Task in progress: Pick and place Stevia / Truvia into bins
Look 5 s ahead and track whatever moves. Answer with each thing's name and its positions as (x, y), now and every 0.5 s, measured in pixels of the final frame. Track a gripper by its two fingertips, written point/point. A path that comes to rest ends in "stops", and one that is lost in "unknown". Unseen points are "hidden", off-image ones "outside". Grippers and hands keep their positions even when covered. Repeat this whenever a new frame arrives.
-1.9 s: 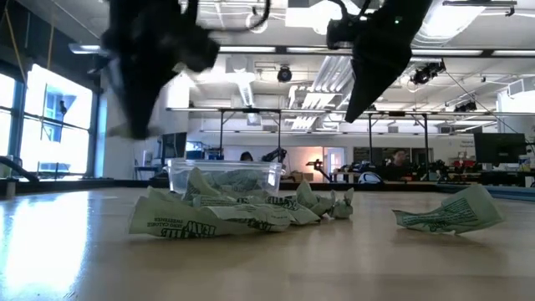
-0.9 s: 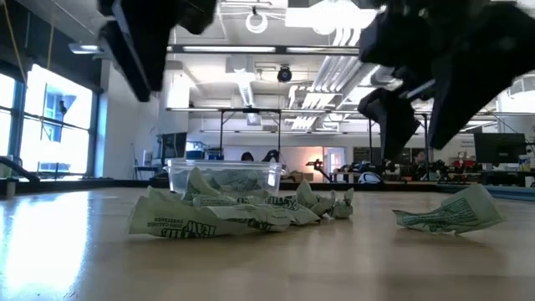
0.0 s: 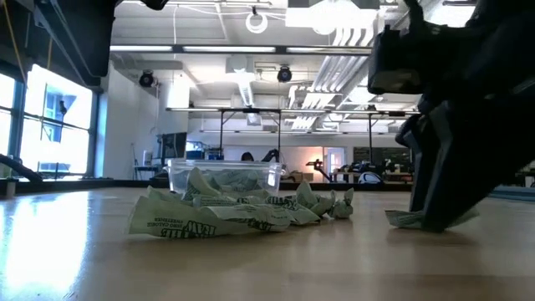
clear plastic bin: (225, 180) (225, 180) (225, 180) (225, 180) (235, 181) (250, 181) stops
green sweetener packet: (219, 179) (219, 179) (219, 179) (219, 179) (228, 181) (241, 182) stops
green sweetener packet: (433, 217) (365, 203) (297, 189) (243, 178) (257, 177) (273, 170) stops
green sweetener packet: (201, 191) (201, 191) (201, 191) (201, 191) (201, 191) (201, 191) (201, 191) (200, 191) (199, 192) (198, 187) (209, 162)
robot's left gripper: (95, 85)/(103, 75) (59, 89)/(64, 87) (86, 96)/(90, 95) (99, 92)/(105, 91) (116, 94)/(121, 93) (170, 104)/(174, 99) (190, 141)/(182, 127) (201, 170)/(188, 167) (201, 172)/(183, 168) (203, 202)/(181, 204) (217, 145)/(216, 144)
robot's right gripper: (433, 235)/(420, 231) (352, 121)/(352, 121) (256, 143)/(256, 146) (234, 152)/(237, 154) (259, 170)/(259, 170) (328, 126)/(322, 130) (446, 134)/(432, 142) (433, 128)/(425, 132) (421, 133)/(415, 135) (412, 138)/(408, 137) (406, 144)/(402, 140)

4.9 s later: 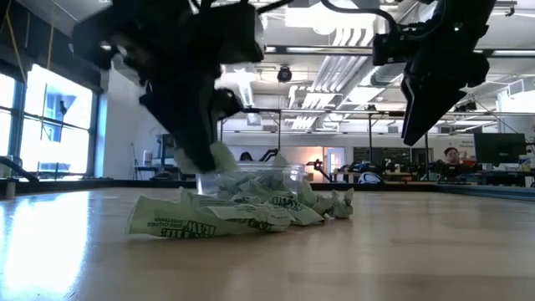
green sweetener packet: (206, 159) (224, 174) (231, 180) stops
green sweetener packet: (339, 205) (339, 205) (339, 205) (339, 205) (339, 205) (339, 205) (339, 205) (343, 205) (290, 117) (258, 161) (253, 177)
robot's left gripper: (210, 166)/(210, 166) (242, 149)/(242, 149) (200, 140)/(212, 130) (176, 211)/(206, 210) (160, 184)/(161, 185) (240, 139)/(245, 138) (202, 89)/(230, 75) (150, 30)/(165, 11) (149, 34)/(160, 22) (157, 70)/(165, 61) (232, 135)/(253, 109)
robot's right gripper: (409, 144)/(406, 140) (389, 146)/(385, 141) (365, 135)/(358, 135) (367, 136)/(365, 137) (380, 137)/(377, 136) (390, 136)/(378, 139) (386, 179)/(352, 178) (362, 220)/(347, 215) (331, 120)/(331, 120) (289, 133)/(286, 140) (390, 155)/(375, 154)

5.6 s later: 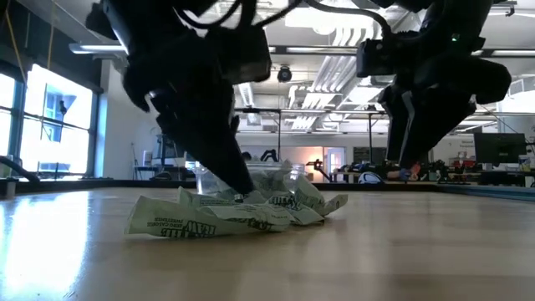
green sweetener packet: (252, 201) (251, 203) (227, 104) (269, 133) (257, 174) stops
green sweetener packet: (326, 207) (328, 208) (328, 208) (328, 208) (328, 208) (328, 208) (331, 196) (335, 185) (339, 173) (301, 163) (278, 156)
robot's left gripper: (250, 186)/(249, 186) (244, 208)/(243, 209) (245, 113)/(245, 113) (289, 133)/(289, 132) (272, 171)/(272, 170) (278, 133)/(283, 129) (248, 44)/(256, 23) outside outside (151, 53)/(165, 12) (166, 104)/(183, 75)
robot's right gripper: (405, 166)/(392, 161) (399, 166)/(387, 159) (392, 163)/(381, 156) (395, 163)/(384, 156) (387, 165)/(376, 157) (383, 158)/(365, 157) (360, 170)/(337, 176) (358, 215)/(335, 214) (344, 178)/(342, 178) (276, 132)/(277, 135) (332, 132)/(325, 136)

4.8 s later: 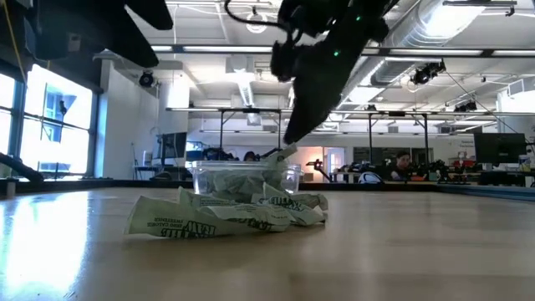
clear plastic bin: (247, 181) (247, 181) (247, 181) (247, 181) (247, 181) (247, 181) (245, 181) (226, 182) (221, 182) stops
green sweetener packet: (237, 183) (237, 183) (237, 183) (237, 183) (237, 183) (237, 183) (236, 184) (216, 185) (211, 185) stops
green sweetener packet: (270, 174) (270, 174) (270, 174) (270, 174) (270, 174) (270, 174) (269, 178) (249, 180) (244, 180) stops
green sweetener packet: (227, 181) (227, 181) (227, 181) (227, 181) (227, 181) (227, 181) (225, 182) (205, 182) (201, 182) stops
green sweetener packet: (250, 181) (250, 181) (250, 181) (250, 181) (250, 181) (250, 181) (249, 182) (229, 182) (224, 182) stops
green sweetener packet: (254, 176) (254, 176) (254, 176) (254, 176) (254, 176) (254, 176) (253, 178) (233, 178) (228, 178) stops
green sweetener packet: (278, 156) (278, 156) (278, 156) (278, 156) (278, 156) (278, 156) (266, 157) (232, 162) (224, 163) stops
green sweetener packet: (196, 201) (196, 201) (196, 201) (194, 186) (187, 103) (254, 120) (263, 155) (257, 140) (216, 173) stops
robot's left gripper: (154, 61)/(168, 22) (199, 171)/(223, 150) (194, 201)/(225, 183) (179, 211)/(189, 210) (172, 114)/(172, 114) (248, 122)/(248, 122) (258, 160)/(259, 160) (239, 155)/(241, 154) (213, 134)/(221, 132) (192, 97)/(199, 93) (156, 69)/(163, 58)
robot's right gripper: (286, 141)/(286, 144) (364, 132)/(351, 134) (367, 131)/(359, 131) (370, 133)/(364, 132) (377, 125)/(370, 121) (371, 122)/(363, 119) (393, 138)/(383, 134) (347, 106)/(344, 108) (327, 102)/(325, 105) (324, 100)/(319, 108) (345, 186)/(323, 182)

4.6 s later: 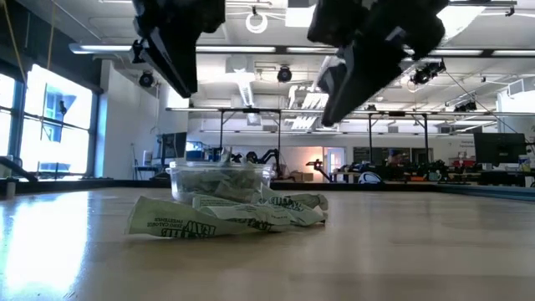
green sweetener packet: (307, 203) (308, 203) (309, 198) (293, 178) (264, 174) (240, 171) (240, 171) hidden hidden (240, 171) (240, 171)
green sweetener packet: (264, 202) (264, 202) (264, 202) (264, 202) (264, 202) (264, 202) (264, 202) (265, 203) (266, 203) (293, 154) (249, 125)
green sweetener packet: (277, 200) (277, 200) (277, 200) (277, 200) (277, 200) (277, 200) (277, 200) (277, 200) (277, 200) (288, 198) (288, 198)
robot's left gripper: (187, 96)/(193, 91) (142, 64)/(149, 51) (103, 42)/(111, 24) (109, 42)/(119, 25) (114, 50)/(126, 37) (139, 59)/(149, 49) (243, 114)/(240, 108) (275, 173)/(266, 175) (275, 189)/(262, 191) (275, 181)/(275, 181) (221, 130)/(221, 130)
robot's right gripper: (334, 117)/(325, 124) (336, 193)/(317, 188) (329, 211)/(316, 209) (292, 148)/(292, 149) (241, 162)/(241, 162) (254, 145)/(253, 145) (388, 130)/(373, 129) (402, 131)/(391, 131) (391, 135)/(384, 132) (387, 138)/(382, 134) (387, 138)/(384, 135)

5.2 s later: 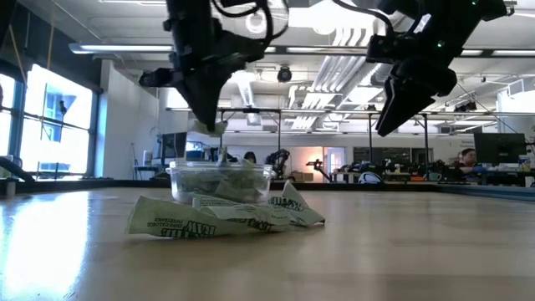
green sweetener packet: (209, 128) (204, 141) (199, 154) (194, 167) stops
green sweetener packet: (288, 198) (288, 198) (288, 198) (288, 198) (273, 198) (258, 192) (246, 179) (234, 166) stops
robot's left gripper: (211, 130)/(211, 129) (196, 161)/(200, 160) (194, 144)/(214, 142) (171, 41)/(184, 20) outside outside outside outside (202, 102)/(201, 84) (204, 164)/(181, 157) (221, 188)/(212, 189)
robot's right gripper: (381, 135)/(378, 132) (377, 125)/(369, 132) (353, 141)/(335, 161) (321, 185)/(280, 174) (305, 218)/(266, 208) (288, 199)/(287, 198) (247, 129)/(247, 129) (269, 129)/(269, 138) (436, 131)/(411, 136) (498, 150)/(467, 156) (463, 145)/(442, 150)

